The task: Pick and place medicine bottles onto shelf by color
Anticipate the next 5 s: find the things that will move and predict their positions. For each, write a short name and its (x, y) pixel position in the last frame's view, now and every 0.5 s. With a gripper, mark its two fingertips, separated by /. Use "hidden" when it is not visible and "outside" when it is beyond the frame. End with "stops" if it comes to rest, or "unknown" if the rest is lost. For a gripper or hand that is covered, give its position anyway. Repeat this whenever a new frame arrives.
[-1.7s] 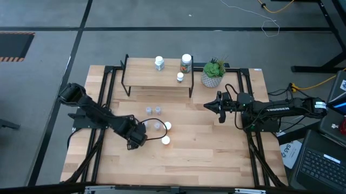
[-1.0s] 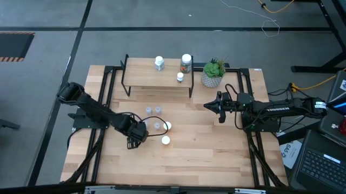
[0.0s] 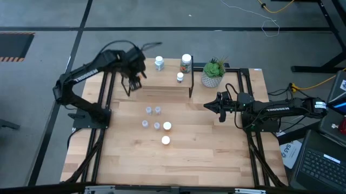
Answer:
robot's left gripper: (136, 73)/(139, 79) (135, 69)/(138, 74) (132, 65)/(134, 71) (132, 66)/(136, 73) (136, 59)/(139, 66) (134, 67)/(138, 75) (140, 87)/(141, 95) (124, 99)/(125, 108) (129, 106)/(130, 115) (124, 97)/(126, 105) (123, 93)/(124, 102)
robot's right gripper: (204, 106)/(204, 105) (204, 106)/(204, 106) (204, 107)/(204, 106) (204, 107)/(204, 106) (204, 107)/(204, 106) (204, 107)/(204, 106) (204, 106)/(204, 106) (195, 105)/(195, 105) (179, 125)/(179, 124) (173, 123)/(173, 122) (167, 124)/(167, 117)

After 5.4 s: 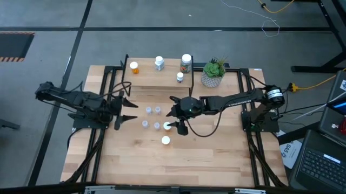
robot's right gripper: (168, 125)/(167, 117) (168, 129)/(167, 121) (166, 130)/(166, 122) (164, 129)/(163, 121) (160, 127)/(161, 117) (164, 132)/(164, 120) (165, 132)/(165, 121) (165, 131)/(166, 119) stops

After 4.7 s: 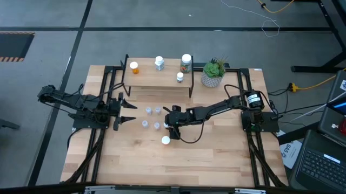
orange pill bottle with white cap: (168, 126) (168, 126) (168, 125) (168, 118) (168, 101) (168, 80) (170, 77) (172, 75) stops
robot's right gripper: (166, 128)/(167, 120) (165, 128)/(167, 120) (165, 127)/(167, 121) (165, 125)/(167, 118) (164, 107)/(166, 99) (166, 80)/(169, 73) (167, 79)/(169, 72) (169, 78)/(172, 70) (164, 73)/(168, 64) (163, 112)/(163, 102) (163, 141)/(161, 130)

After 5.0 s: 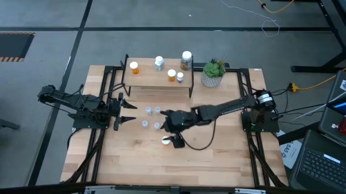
robot's right gripper: (163, 141)/(161, 130) (164, 146)/(164, 135) (162, 149)/(162, 138) (162, 147)/(163, 137) (163, 146)/(166, 133) (164, 146)/(166, 134) (164, 146)/(166, 134) (164, 145)/(165, 134) (163, 147)/(164, 137) stops

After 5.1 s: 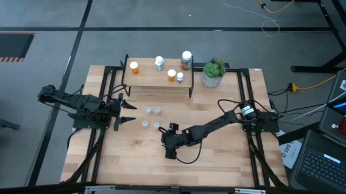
robot's right gripper: (162, 145)/(163, 138) (161, 139)/(163, 132) (151, 105)/(154, 97) (154, 80)/(157, 73) (156, 79)/(158, 73) (155, 79)/(158, 71) (151, 80)/(154, 72) (153, 113)/(154, 105) (156, 112)/(159, 105) (156, 113)/(160, 106) (157, 110)/(158, 101)

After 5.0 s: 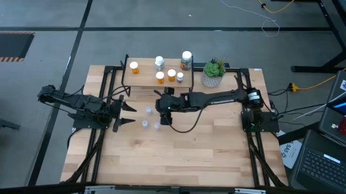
robot's left gripper: (137, 111)/(135, 120) (137, 111)/(136, 120) (136, 104)/(137, 112) (135, 101)/(137, 109) (135, 100)/(137, 108) (136, 102)/(137, 110) (136, 102)/(137, 110) (136, 101)/(138, 109) (139, 101)/(142, 108) (144, 107)/(145, 116) (144, 118)/(144, 126)
robot's right gripper: (157, 110)/(158, 101) (177, 117)/(178, 108) (196, 117)/(198, 109) (202, 120)/(202, 112) (210, 114)/(210, 106) (212, 116)/(212, 108) stops

